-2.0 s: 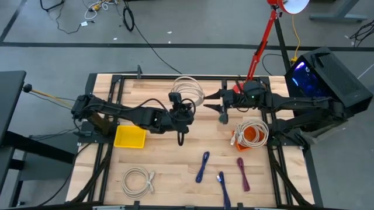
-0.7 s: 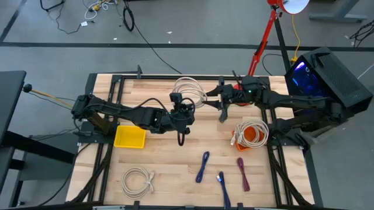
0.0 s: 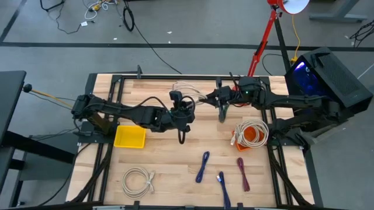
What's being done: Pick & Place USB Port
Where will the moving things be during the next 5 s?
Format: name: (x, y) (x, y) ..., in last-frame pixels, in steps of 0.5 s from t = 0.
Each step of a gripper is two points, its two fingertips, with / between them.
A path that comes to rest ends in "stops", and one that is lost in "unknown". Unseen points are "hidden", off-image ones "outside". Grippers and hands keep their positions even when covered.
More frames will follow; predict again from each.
coiled white cable: (189, 94) (205, 86) (231, 93) (245, 104) (253, 113) (261, 121) (260, 127) (257, 133) (256, 133) (254, 137) (254, 137)
robot's left gripper: (193, 103)/(193, 107) (182, 99)/(184, 106) (173, 97)/(175, 103) (170, 91)/(173, 98) (168, 88)/(171, 94) stops
robot's right gripper: (200, 99)/(200, 98) (214, 91)/(214, 90) (244, 102)/(244, 102) (257, 107)/(257, 107) (267, 118)/(267, 118) (271, 123)/(271, 123) (265, 129)/(265, 129) (265, 131)/(265, 131) (265, 131)/(265, 131) (261, 135)/(261, 135) (262, 136)/(262, 134)

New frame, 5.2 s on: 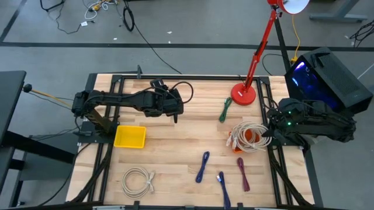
coiled white cable: (138, 183) (138, 183) (138, 183) (138, 183) (138, 183) (138, 183) (138, 183) (138, 183) (138, 180) (143, 179) (154, 162)
robot's left gripper: (168, 87)/(171, 93) (168, 88)/(171, 94) (168, 88)/(171, 94) (168, 88)/(171, 94) (170, 92)/(172, 99) (153, 124)/(154, 131) (139, 156)/(141, 162) (135, 169)/(136, 176) (137, 165)/(137, 172) (141, 168)/(141, 169) (151, 154)/(151, 155)
robot's right gripper: (262, 136)/(262, 134) (259, 131)/(259, 128) (257, 125)/(259, 119) (256, 122)/(257, 116) (246, 109)/(247, 102) (227, 117)/(226, 110) (226, 114)/(226, 107) (229, 116)/(227, 108) (228, 118)/(226, 111) stops

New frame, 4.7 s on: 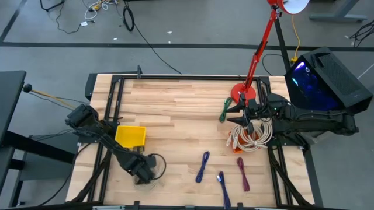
coiled white cable: (147, 176) (159, 152) (175, 111) (192, 102) (199, 101) (206, 102) (208, 102) (212, 96) (235, 103) (242, 107) (247, 115)
robot's left gripper: (145, 165)/(145, 166) (155, 141)/(156, 142) (168, 102)/(168, 103) (186, 90)/(186, 91) (191, 88)/(191, 89) (198, 92)/(198, 92) (203, 93)/(203, 94) (194, 88)/(196, 91) (177, 87)/(179, 89) stops
robot's right gripper: (226, 119)/(225, 111) (225, 120)/(224, 113) (227, 119)/(224, 112) (222, 118)/(220, 110) (218, 114)/(217, 106) (219, 111)/(218, 104) (215, 109)/(215, 108) (219, 104)/(219, 103) (242, 110)/(242, 110) (247, 115)/(247, 115) (250, 119)/(250, 119)

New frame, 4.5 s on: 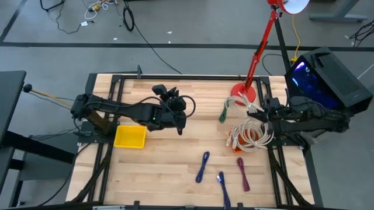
coiled white cable: (242, 107) (247, 115) (252, 123) (254, 127) (255, 128) (254, 129) stops
robot's right gripper: (247, 115)/(247, 115) (250, 119)/(250, 119) (257, 121)/(257, 120) (263, 133)/(263, 133) (261, 138)/(261, 138) (259, 138)/(259, 138) (257, 138)/(257, 137) (257, 136)/(257, 134) (257, 129)/(257, 128) stops

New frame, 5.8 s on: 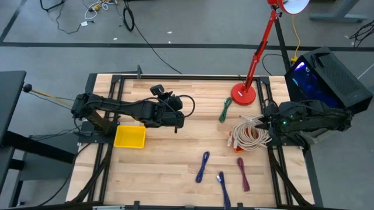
robot's left gripper: (172, 91)/(174, 94) (172, 91)/(174, 94) (172, 91)/(174, 94) (184, 97)/(186, 100) (194, 93)/(195, 96) (191, 100)/(192, 103) stops
robot's right gripper: (255, 127)/(255, 123) (254, 123)/(255, 119) (256, 117)/(257, 112) (252, 111)/(253, 106) (240, 102)/(242, 97) (235, 89)/(237, 87) (235, 97)/(236, 95) (231, 104)/(233, 102) (228, 106)/(229, 104) (226, 108)/(227, 106) (224, 109)/(226, 105)

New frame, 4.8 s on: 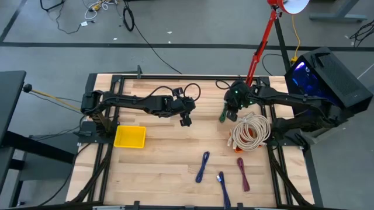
bundled green cable: (225, 110) (225, 110) (225, 110) (225, 110) (225, 110) (225, 111) hidden hidden hidden hidden (209, 108)
robot's left gripper: (190, 103)/(191, 106) (190, 103)/(191, 106) (189, 104)/(190, 107) (189, 104)/(190, 107) (189, 104)/(190, 107) (188, 104)/(189, 107) (188, 105)/(189, 108) (188, 105)/(189, 108) (188, 104)/(189, 107) (192, 103)/(192, 106) (198, 99)/(198, 102)
robot's right gripper: (224, 109)/(225, 106) (222, 113)/(223, 109) (224, 113)/(226, 110) (225, 115)/(226, 112) (222, 121)/(223, 117) (221, 122)/(222, 119) (220, 124)/(220, 121) (220, 122)/(220, 121) (212, 112)/(212, 112) (208, 107)/(208, 107) (212, 119)/(212, 119)

